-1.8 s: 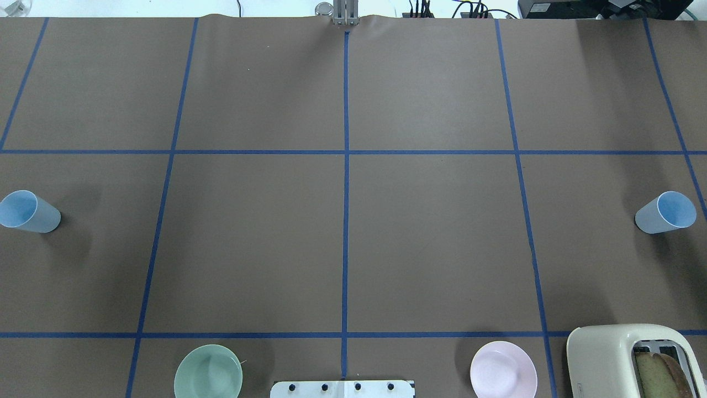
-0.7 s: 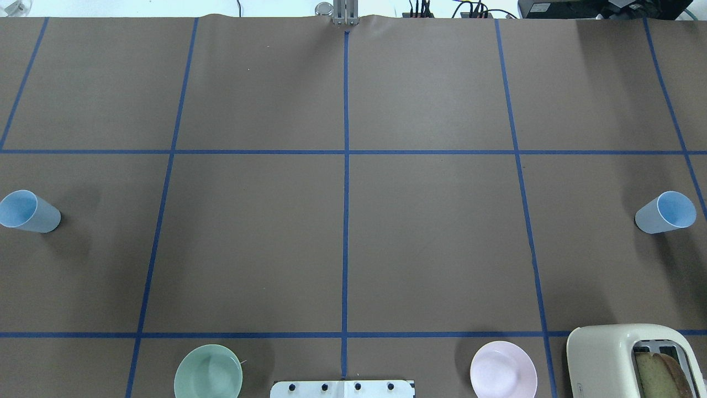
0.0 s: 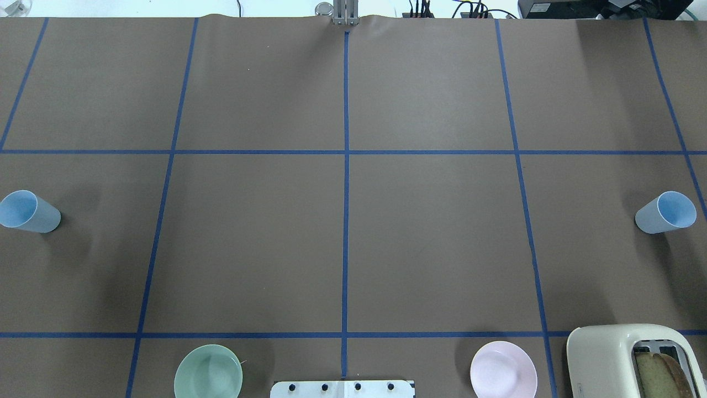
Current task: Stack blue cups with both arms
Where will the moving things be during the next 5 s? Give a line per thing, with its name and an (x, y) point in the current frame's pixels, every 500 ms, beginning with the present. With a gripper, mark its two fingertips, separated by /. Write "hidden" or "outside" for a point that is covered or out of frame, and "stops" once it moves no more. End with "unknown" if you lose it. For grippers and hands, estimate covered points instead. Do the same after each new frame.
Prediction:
light blue cup: (29, 211) (29, 211) (29, 211) (29, 211) (29, 211) (30, 210) (49, 196) (91, 175) (149, 160) (208, 145) (215, 145)
robot's left gripper: outside outside/(1, 186) outside/(14, 197) outside/(22, 205) outside/(25, 208) (14, 208)/(22, 209) (29, 201)/(30, 201) (75, 159)/(76, 159) (142, 137)/(144, 137) (194, 147)/(195, 147) (199, 148)/(200, 148)
robot's right gripper: outside outside outside outside outside outside outside outside (693, 185)/outside (684, 198)/outside (675, 210)/outside

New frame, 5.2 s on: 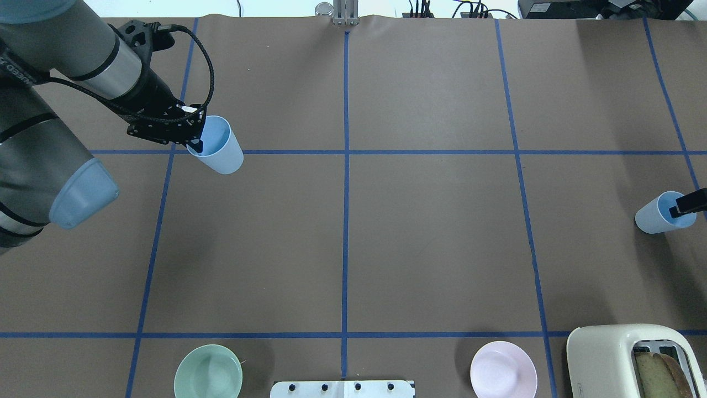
light blue cup: (215, 145) (215, 145) (229, 146) (252, 151) (298, 169) (327, 198) (337, 221) (342, 223) stops
light blue cup: (665, 212) (665, 212) (663, 204) (657, 185) (644, 135) (631, 99) (629, 92) (630, 91) (627, 88) (602, 61) (537, 72)
robot's left gripper: (199, 148)/(200, 148) (199, 149)/(200, 148) (202, 149)/(203, 149) (237, 153)/(238, 153) (283, 172)/(285, 171) (311, 198)/(313, 198) (321, 221)/(322, 221) (327, 222)/(328, 222) (317, 222)/(337, 220) (282, 192)/(325, 190) (192, 134)/(234, 135)
robot's right gripper: (673, 213)/outside (674, 215)/outside (681, 209)/(684, 209) (675, 187)/(676, 187) (659, 136)/(661, 137) (648, 101)/(650, 101) (646, 94)/(648, 94) (647, 92)/(649, 92) (645, 89)/(647, 90) (623, 63)/(625, 63) (556, 75)/(558, 75)

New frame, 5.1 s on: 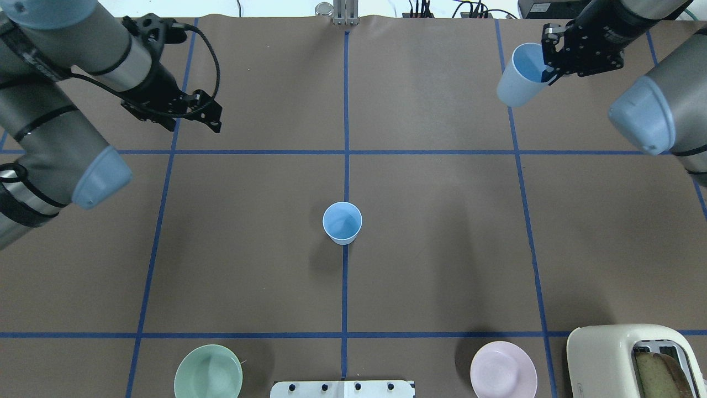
light blue cup: (525, 74) (462, 102) (415, 144) (390, 166) (370, 177) (353, 183) (345, 195) (341, 208) (339, 217) stops
robot's left gripper: (174, 127)/(216, 128) (86, 105)/(127, 112) (52, 108)/(89, 115) (46, 109)/(82, 115) (44, 110)/(80, 116) stops
robot's right gripper: (543, 80)/(544, 81) (477, 108)/(479, 109) (434, 155)/(436, 155) (411, 179)/(413, 180) (390, 182)/(392, 182) (372, 187)/(374, 188) (365, 199)/(367, 199) (361, 213)/(363, 213) (359, 221)/(361, 222) stops

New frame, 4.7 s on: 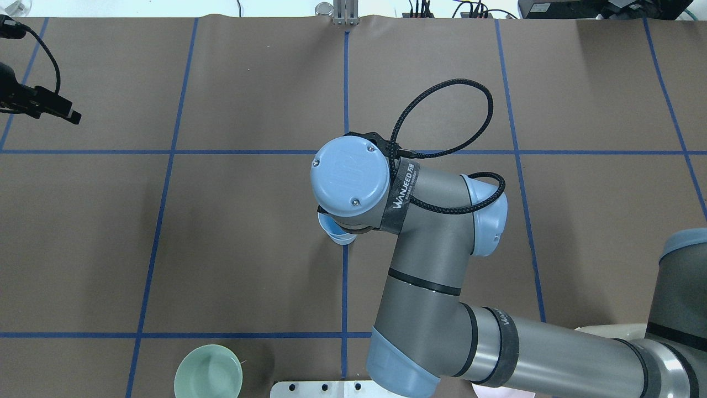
robot's left gripper: (41, 114)/(77, 120) (41, 114)/(78, 120) (41, 114)/(78, 120) (41, 114)/(78, 120) (41, 114)/(78, 120) (38, 115)/(74, 121) (5, 116)/(40, 122) outside outside outside outside
robot's right gripper: (359, 222)/(361, 222) (357, 221)/(359, 222) (356, 219)/(357, 219) (354, 210)/(362, 212) (343, 186)/(387, 196) (436, 112)/(487, 119) (589, 80)/(642, 75) (689, 87)/outside outside outside outside

